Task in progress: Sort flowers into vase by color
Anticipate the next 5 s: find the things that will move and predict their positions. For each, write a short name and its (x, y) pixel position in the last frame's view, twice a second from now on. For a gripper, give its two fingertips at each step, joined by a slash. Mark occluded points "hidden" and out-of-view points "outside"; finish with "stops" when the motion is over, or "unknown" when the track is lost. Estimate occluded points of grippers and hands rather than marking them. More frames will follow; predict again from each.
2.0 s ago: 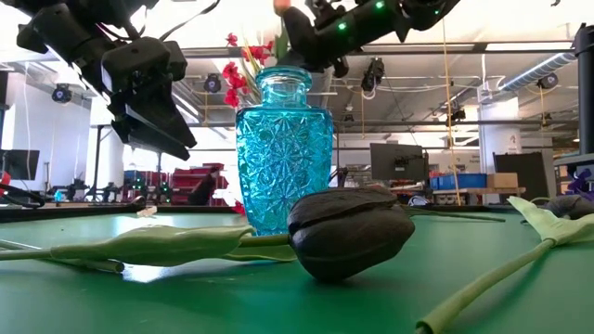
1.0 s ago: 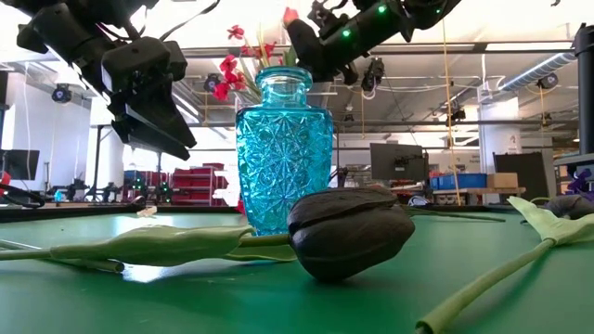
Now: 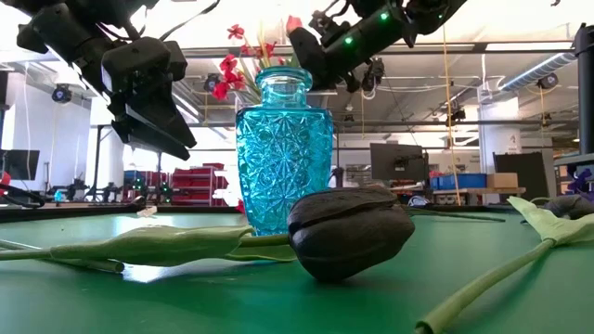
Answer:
pink tulip: (291, 77) (289, 74) (287, 80) (286, 87) (284, 93) stops
robot's left gripper: (189, 156)/(193, 145) (189, 156)/(193, 145) (188, 157)/(193, 146) (187, 158)/(191, 147) (185, 160)/(189, 150) (185, 160)/(189, 150) (185, 160)/(189, 150) (153, 151)/(141, 125) (1, 148)/outside outside (20, 164)/outside
robot's right gripper: (293, 88)/(294, 88) (291, 83)/(292, 84) (287, 104)/(288, 104) (283, 90)/(283, 90) (289, 104)/(290, 104) (290, 105)/(291, 106) (297, 98)/(307, 102) (319, 90)/(330, 96) (326, 67)/(334, 77) (354, 63)/(359, 77) (494, 76)/(467, 99)

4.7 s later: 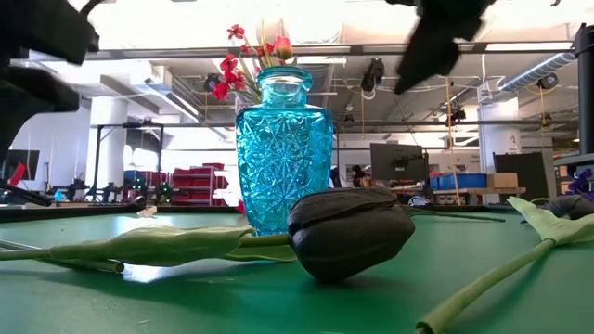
robot's left gripper: outside (73, 136)/(14, 124) (144, 173)/(79, 173) outside (3, 255)/outside outside outside (18, 162)/outside (9, 276)/outside (6, 306)/(1, 309) (45, 33)/(45, 33)
robot's right gripper: (403, 75)/(400, 92) (529, 76)/(494, 101) (528, 76)/(494, 101) (536, 74)/(498, 99) (529, 64)/(491, 92) (530, 62)/(493, 91) (534, 57)/(493, 85) (534, 61)/(492, 88) (537, 75)/(494, 100) (527, 75)/(487, 99) (524, 76)/(484, 98)

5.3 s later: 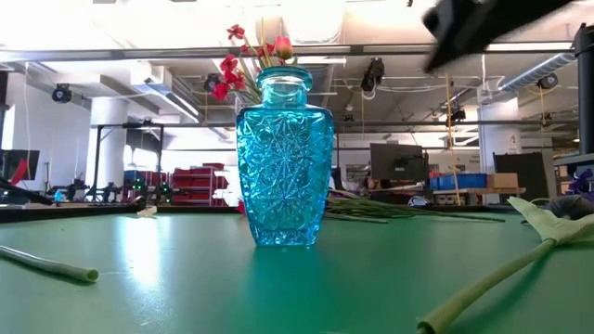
black tulip: hidden hidden (226, 20) (224, 19) (232, 19) (279, 24) (306, 28) (309, 34) (306, 43) (301, 51) (300, 58)
robot's right gripper: (458, 47)/(426, 66) outside outside outside outside outside outside outside outside outside outside

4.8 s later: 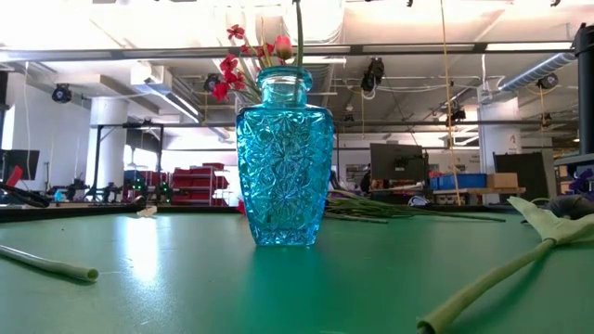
purple flower bunch: (382, 207) (382, 207) (382, 207) (382, 207) (382, 207) (382, 207) (382, 207) (382, 207) (382, 207) (383, 207) (386, 191)
robot's left gripper: outside outside (220, 11)/outside (219, 14)/outside (219, 15)/outside (218, 16)/outside (218, 16)/outside (218, 16)/outside (219, 20)/(225, 4) (223, 31)/(229, 18) (224, 28)/(231, 15)
robot's right gripper: outside outside/(325, 5) outside outside outside outside (376, 15)/(387, 28) (374, 121)/(385, 126) (377, 201)/(388, 200) (375, 214)/(383, 213) (377, 200)/(378, 200)

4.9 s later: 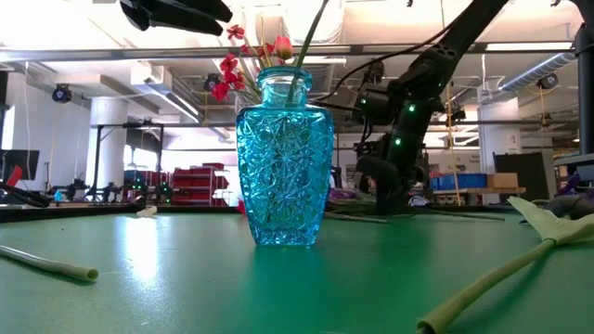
purple flower bunch: (385, 206) (388, 133) (391, 59) (427, 26) (396, 13) (326, 5) (290, 15) (288, 30) (291, 33) (290, 36) (288, 40)
robot's left gripper: (223, 30)/(230, 17) (226, 23)/(234, 7) (233, 8)/outside outside outside outside outside outside stops
robot's right gripper: (380, 210)/(380, 210) (373, 130)/(374, 130) (388, 59)/(389, 59) outside outside outside outside outside outside outside outside

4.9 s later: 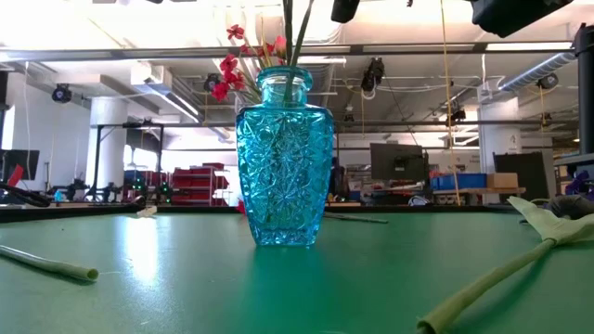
purple flower bunch: (289, 39) (284, 46) (279, 52) (277, 56) stops
robot's left gripper: outside outside outside outside outside (153, 26)/outside (130, 37)/outside (128, 41)/outside (144, 44)/(125, 3) (151, 45)/(137, 8) (154, 45)/(140, 9)
robot's right gripper: outside outside outside outside outside outside outside/(355, 19) (410, 53)/(417, 86) (471, 113)/(483, 129) outside outside

